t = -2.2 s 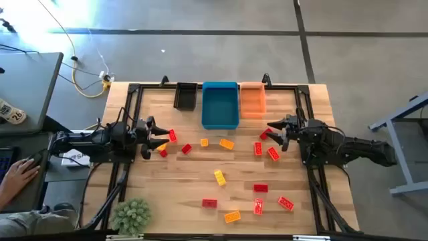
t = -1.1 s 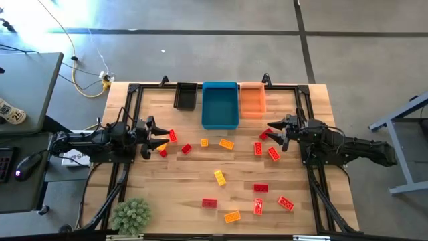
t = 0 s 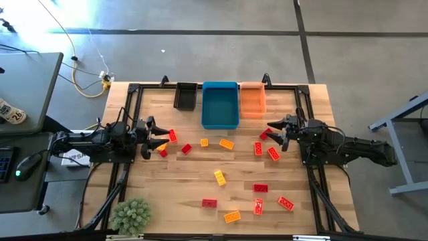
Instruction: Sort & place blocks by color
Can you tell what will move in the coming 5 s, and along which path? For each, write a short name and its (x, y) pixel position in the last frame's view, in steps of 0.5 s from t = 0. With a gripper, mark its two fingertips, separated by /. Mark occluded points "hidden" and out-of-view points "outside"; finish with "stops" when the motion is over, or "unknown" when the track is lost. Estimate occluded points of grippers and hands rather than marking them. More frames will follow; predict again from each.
robot's left gripper: (170, 133)/(170, 140) (170, 133)/(170, 140) (170, 133)/(170, 140) (170, 133)/(170, 140) (170, 133)/(170, 140) (170, 133)/(170, 140) (170, 133)/(170, 140) (170, 133)/(170, 140) (169, 131)/(168, 138) (169, 130)/(167, 137) (169, 128)/(167, 132)
robot's right gripper: (265, 132)/(267, 124) (265, 132)/(267, 124) (265, 132)/(267, 124) (265, 132)/(267, 124) (266, 126)/(269, 121) (272, 116)/(273, 111) (274, 116)/(277, 112) (272, 130)/(279, 128) (269, 146)/(277, 143) (269, 151)/(279, 147) (267, 155)/(276, 150)

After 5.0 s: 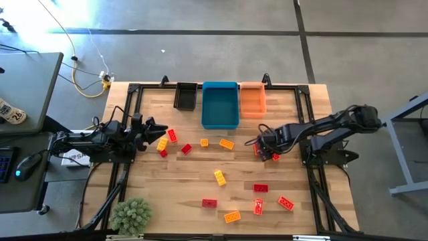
red toy brick: (273, 154) hidden hidden hidden hidden hidden hidden (245, 96) (245, 101) stops
robot's left gripper: (169, 128)/(167, 132) (169, 127)/(167, 132) (168, 127)/(167, 132) (168, 127)/(167, 132) (162, 120)/(160, 126) (166, 119)/(166, 126) (173, 114)/(175, 120) (173, 119)/(177, 124) (174, 124)/(178, 128) (171, 131)/(175, 136) (166, 138)/(171, 142)
robot's right gripper: (267, 155)/(276, 150) (269, 158)/(277, 154) (267, 157)/(272, 156) (259, 144)/(264, 143) (249, 120)/(254, 119) (244, 98)/(248, 97) (251, 87)/(256, 86) (249, 95)/(253, 93) (247, 102)/(251, 101) stops

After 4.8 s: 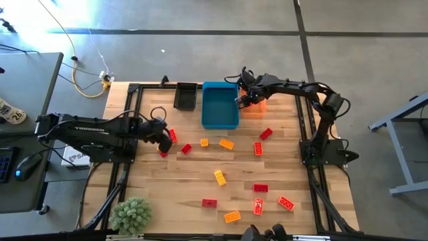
yellow toy brick: (162, 145) hidden hidden hidden hidden hidden (170, 125) (173, 116) (179, 101) (184, 94) (187, 93)
robot's left gripper: (166, 137)/(171, 141) (159, 140)/(164, 144) (158, 141)/(164, 144) (161, 142)/(167, 145) (159, 143)/(164, 146) (161, 141)/(165, 144) (165, 129)/(168, 132) (174, 115)/(176, 119) (178, 97)/(180, 101) (182, 95)/(185, 98) (185, 94)/(188, 97)
robot's right gripper: (246, 103)/(253, 100) (244, 99)/(250, 96) (240, 90)/(247, 88) (240, 90)/(247, 88) (240, 91)/(247, 88) (240, 92)/(246, 89) (234, 98)/(241, 96) (231, 101)/(239, 99) (233, 98)/(240, 96) stops

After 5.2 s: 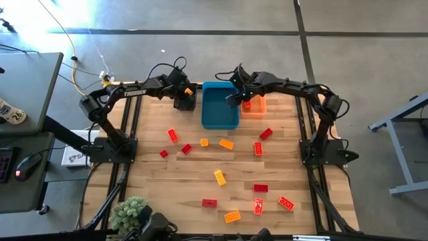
robot's left gripper: (184, 93)/(188, 97) (184, 93)/(189, 97) (186, 90)/(190, 95) (191, 97)/(194, 103) (195, 108)/(198, 114) (198, 126)/(201, 132) (200, 142)/(203, 148) stops
robot's right gripper: (234, 102)/(240, 98) (237, 109)/(244, 105) (241, 119)/(249, 117) (244, 137)/(252, 134) (247, 158)/(253, 152) (255, 176)/(259, 166) (260, 188)/(260, 177) (257, 194)/(256, 184) (257, 195)/(256, 185) (261, 192)/(260, 183) (258, 190)/(258, 184)

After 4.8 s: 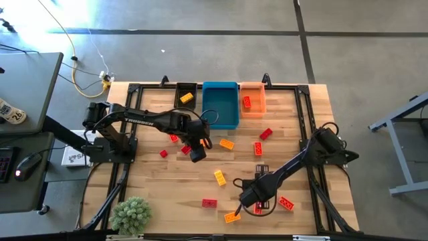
dark red toy brick: hidden hidden hidden hidden (233, 119) (227, 101) (221, 93) (219, 102) (219, 106) stops
robot's left gripper: (200, 144)/(202, 150) (200, 134)/(202, 141) (197, 120)/(199, 127) (195, 108)/(197, 115) (192, 104)/(196, 109) (190, 107)/(195, 111) (182, 115)/(187, 120) (181, 118)/(185, 123) (183, 122)/(187, 128) (164, 128)/(168, 134) (164, 131)/(169, 137)
robot's right gripper: (260, 190)/(260, 182) (256, 187)/(256, 182) (247, 174)/(249, 170) (240, 145)/(243, 142) (234, 123)/(236, 119) (226, 104)/(227, 100) (215, 97)/(217, 93) (216, 108)/(218, 105) (218, 111)/(220, 108) stops

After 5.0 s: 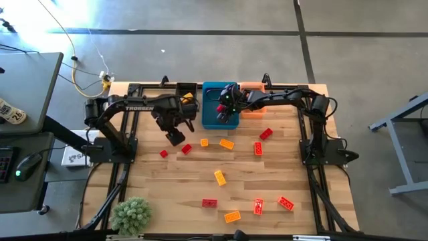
red toy brick: hidden (173, 136) (173, 136) (173, 136) (173, 136) (173, 136) (173, 136) (173, 135) (175, 131) (177, 128) (193, 126)
robot's left gripper: (164, 131)/(169, 137) (164, 134)/(170, 138) (172, 133)/(180, 134) (173, 128)/(180, 127) (167, 134)/(175, 132) (168, 133)/(175, 131) (168, 135)/(175, 133) (168, 136)/(175, 134) (171, 133)/(176, 132) (179, 126)/(183, 127) (198, 124)/(201, 126)
robot's right gripper: (219, 114)/(223, 109) (218, 110)/(222, 104) (212, 99)/(215, 92) (212, 99)/(214, 91) (213, 98)/(215, 90) (213, 98)/(215, 90) (213, 98)/(215, 90) (213, 98)/(215, 91) (214, 98)/(216, 90) (218, 101)/(221, 94) (215, 111)/(219, 105)

